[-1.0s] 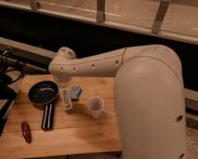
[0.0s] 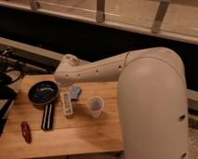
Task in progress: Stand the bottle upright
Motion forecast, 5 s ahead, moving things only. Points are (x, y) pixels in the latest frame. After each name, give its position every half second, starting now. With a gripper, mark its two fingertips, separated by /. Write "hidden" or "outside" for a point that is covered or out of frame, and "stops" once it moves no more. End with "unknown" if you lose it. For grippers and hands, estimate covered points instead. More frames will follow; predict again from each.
robot's right gripper: (63, 86)/(65, 86) (60, 81)/(62, 81) (60, 79)/(62, 79) (61, 78)/(62, 78) (61, 76)/(62, 76) (61, 78)/(62, 77) (60, 77)/(61, 77) (59, 74)/(60, 74) (60, 72)/(61, 72) (60, 72)/(61, 72) (59, 71)/(61, 70)

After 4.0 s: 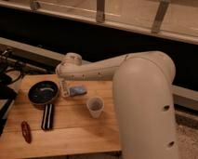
robot's right gripper: (60, 72)/(61, 72) (60, 72)/(61, 72) (59, 71)/(61, 70) (59, 66)/(60, 65) (59, 66)/(60, 66) (59, 66)/(60, 66) (58, 66)/(60, 66) (58, 66)/(59, 66) (58, 66)/(59, 66) (60, 65)/(61, 65) (59, 67)/(67, 63)

